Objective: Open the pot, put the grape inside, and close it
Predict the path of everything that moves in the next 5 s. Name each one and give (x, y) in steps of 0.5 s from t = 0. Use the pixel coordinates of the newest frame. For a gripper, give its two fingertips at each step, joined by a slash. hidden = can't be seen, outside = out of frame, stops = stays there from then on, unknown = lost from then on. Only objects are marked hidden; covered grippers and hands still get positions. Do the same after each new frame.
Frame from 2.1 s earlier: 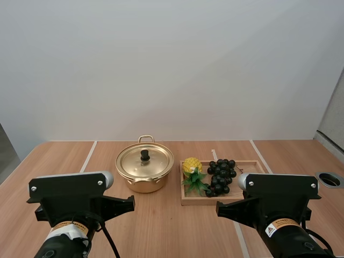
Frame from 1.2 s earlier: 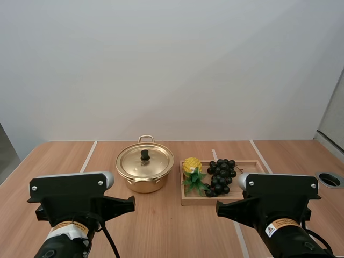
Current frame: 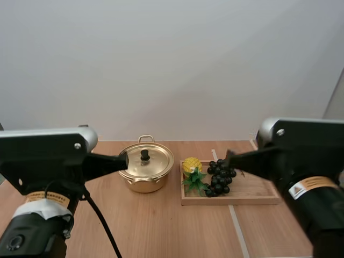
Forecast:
robot's left gripper: (85, 137)/(85, 137) (42, 60)/(42, 60) outside outside outside outside/(90, 9) (112, 88)/(132, 106) (130, 119)/(144, 133) (139, 138)/(149, 153) (140, 149)/(150, 163) (140, 150)/(150, 164)
robot's right gripper: (260, 144)/(260, 144) (305, 56)/(305, 56) outside outside outside outside (235, 66)/(273, 59) (234, 68)/(271, 61) stops

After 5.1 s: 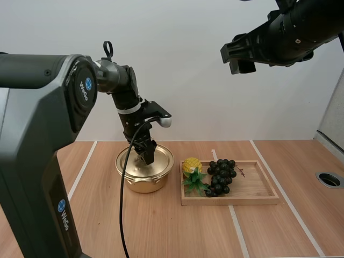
gold pot lid with black knob: (145, 160) (144, 157) (142, 118) hidden hidden hidden hidden hidden hidden hidden hidden
robot's left gripper: (141, 149)/(150, 163) (145, 152)/(149, 157) (142, 109)/(148, 115) (124, 28)/(135, 35) outside outside outside stops
robot's right gripper: (233, 68)/(270, 61) (232, 68)/(268, 61) (231, 68)/(268, 61) (231, 68)/(268, 61) (223, 65)/(259, 60) (218, 63)/(254, 62) (210, 125)/(240, 130) (210, 131)/(238, 137) (221, 129)/(249, 144) (227, 152)/(252, 165) (224, 160)/(249, 171)

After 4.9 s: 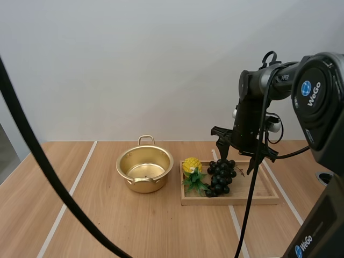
bunch of dark grapes: (221, 177) (221, 177) (221, 177) (221, 177) (220, 177) (220, 178) (220, 178) (220, 168) (226, 137) (239, 95) (235, 68)
robot's right gripper: (225, 161)/(249, 173) (217, 157)/(242, 168) (216, 159)/(240, 169) (214, 168)/(238, 177) (207, 175)/(231, 181) (209, 172)/(232, 181) (214, 176)/(229, 182) (217, 176)/(228, 180) (220, 135)/(233, 139) (234, 92)/(248, 96) (226, 62)/(241, 60)

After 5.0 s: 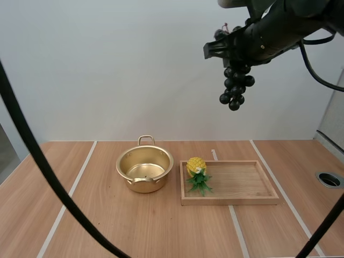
bunch of dark grapes: (235, 68) (188, 86) (158, 125) (142, 149) (144, 156) (145, 163) (145, 165) (145, 167) stops
robot's right gripper: (226, 62)/(241, 60) (177, 86)/(187, 83) (142, 133)/(150, 128) (134, 154)/(141, 150) (134, 160)/(141, 156) (139, 166)/(145, 161) (141, 174)/(147, 169) (142, 176)/(148, 172) (137, 180)/(152, 169) (132, 155)/(149, 143) (126, 109)/(147, 97)

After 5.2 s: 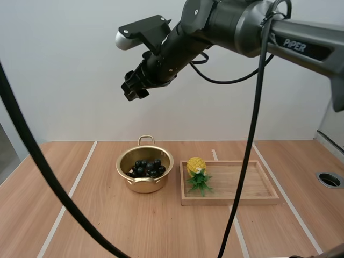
gold pot lid with black knob: hidden hidden hidden hidden hidden hidden (84, 3) (109, 39) (128, 92) (137, 121) (143, 145)
robot's left gripper: outside outside outside outside outside outside outside outside/(112, 7) (127, 77)/(136, 83) (136, 107)/(144, 112) (142, 132)/(148, 137)
robot's right gripper: (128, 96)/(150, 84) (153, 94)/(153, 94) (205, 50)/(205, 50) outside outside outside outside outside (253, 26)/(253, 26) (252, 30)/(252, 30) (252, 30)/(252, 30)

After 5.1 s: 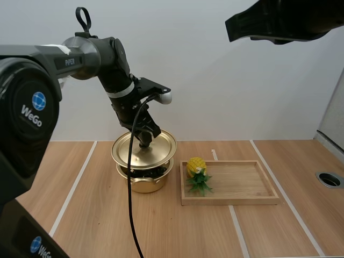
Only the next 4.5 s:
gold pot lid with black knob: (144, 149) (144, 153) (145, 157) (145, 159) stops
robot's left gripper: (142, 136)/(148, 141) (145, 145)/(151, 149) (146, 145)/(152, 149) (144, 150)/(150, 155) (144, 153)/(150, 157) (139, 152)/(154, 163) (138, 131)/(154, 142) (122, 65)/(144, 80) outside/(132, 15) outside
robot's right gripper: (252, 30)/(252, 30) (252, 30)/(252, 30) (252, 30)/(252, 30) (250, 30)/(250, 30) (248, 30)/(248, 30) (247, 30)/(247, 30) (247, 30)/(247, 30) stops

